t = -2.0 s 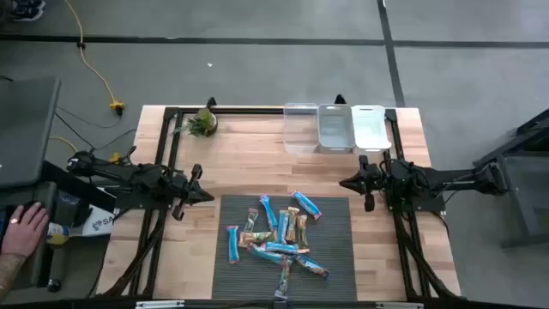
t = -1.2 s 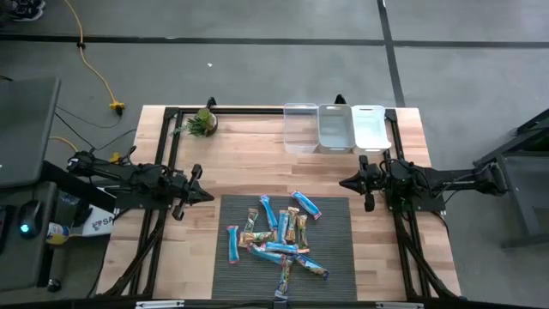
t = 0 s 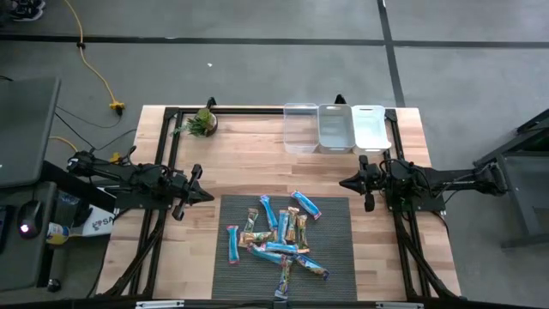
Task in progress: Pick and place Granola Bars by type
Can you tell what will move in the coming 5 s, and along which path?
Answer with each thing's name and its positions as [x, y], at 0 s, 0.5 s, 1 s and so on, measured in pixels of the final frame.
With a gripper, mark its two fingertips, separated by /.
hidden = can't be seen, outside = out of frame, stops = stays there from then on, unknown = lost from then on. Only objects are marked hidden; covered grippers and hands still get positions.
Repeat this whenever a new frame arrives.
robot's left gripper: [215, 199]/[215, 199] [215, 197]/[215, 197] [213, 198]/[213, 198] [208, 177]/[208, 177] [205, 156]/[205, 156] [214, 182]/[214, 182] [218, 216]/[218, 216] [221, 236]/[221, 236] [231, 246]/[231, 246] [229, 254]/[239, 254] [231, 245]/[245, 244]

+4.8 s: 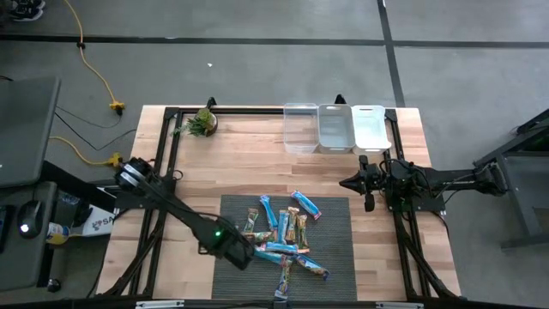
blue granola bar: hidden [233, 245] [233, 245] [234, 245] [234, 245] hidden [301, 194] [310, 133] [304, 102] [298, 113] [296, 122]
robot's left gripper: [227, 247]/[241, 247] [230, 250]/[245, 249] [230, 254]/[244, 253] [232, 256]/[241, 256] [231, 254]/[238, 254] [245, 244]/[252, 245] [293, 208]/[299, 212] [315, 142]/[320, 145] [302, 106]/[306, 106] [303, 123]/[308, 122] [295, 124]/[300, 124]

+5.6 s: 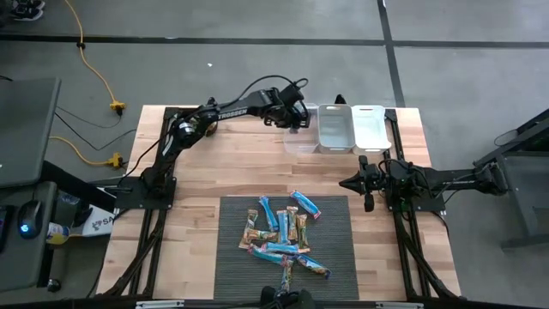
robot's left gripper: [294, 125]/[300, 126] [294, 127]/[303, 128] [287, 112]/[296, 116] [282, 128]/[286, 139] [306, 164]/[303, 177] [309, 182]/[303, 192] [311, 186]/[305, 195] [313, 190]/[306, 198] [314, 198]/[307, 206] [311, 201]/[304, 208] [310, 202]/[303, 209]

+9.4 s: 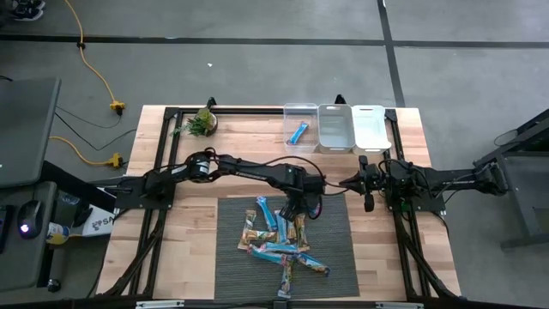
blue granola bar: [305, 204] [305, 200] hidden [313, 191] [329, 178] [348, 117] [321, 84] [301, 92] [299, 115] [299, 124] [300, 128]
robot's left gripper: [305, 200]/[301, 207] [305, 201]/[304, 203] [314, 189]/[313, 191] [308, 190]/[307, 192] [328, 191]/[327, 192] [354, 123]/[353, 125] [317, 63]/[319, 63] [302, 95]/[304, 95] [298, 122]/[300, 122] [297, 125]/[304, 126] [304, 125]/[313, 127]

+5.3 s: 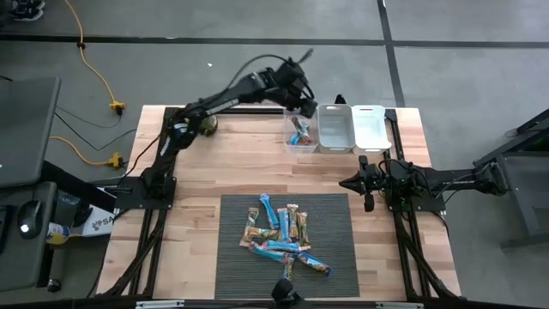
robot's left gripper: [306, 105]/[314, 109] [304, 97]/[308, 106] [280, 162]/[278, 173] [269, 191]/[268, 205] [268, 220]/[267, 235] [271, 241]/[269, 255] [262, 243]/[261, 256] stops

